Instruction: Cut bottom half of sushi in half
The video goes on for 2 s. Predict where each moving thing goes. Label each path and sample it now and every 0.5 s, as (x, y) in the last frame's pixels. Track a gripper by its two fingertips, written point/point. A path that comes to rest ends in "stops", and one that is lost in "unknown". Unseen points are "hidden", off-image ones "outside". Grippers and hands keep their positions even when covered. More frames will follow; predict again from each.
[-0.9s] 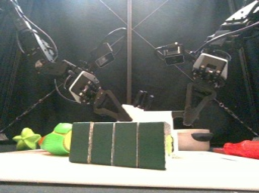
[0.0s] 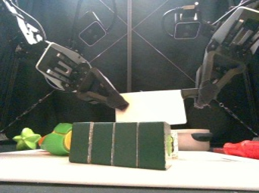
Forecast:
toy cleaver with white blade: (155, 107) (154, 110) (154, 112) (155, 116) (157, 119)
left gripper: (127, 107)/(125, 106) (127, 110)/(124, 108) (127, 112)/(124, 111) (128, 117)/(126, 115) (129, 121)/(127, 119)
right gripper: (200, 107)/(196, 105) (201, 109)/(196, 107) (201, 112)/(196, 110) (202, 115)/(197, 112) (203, 118)/(198, 115)

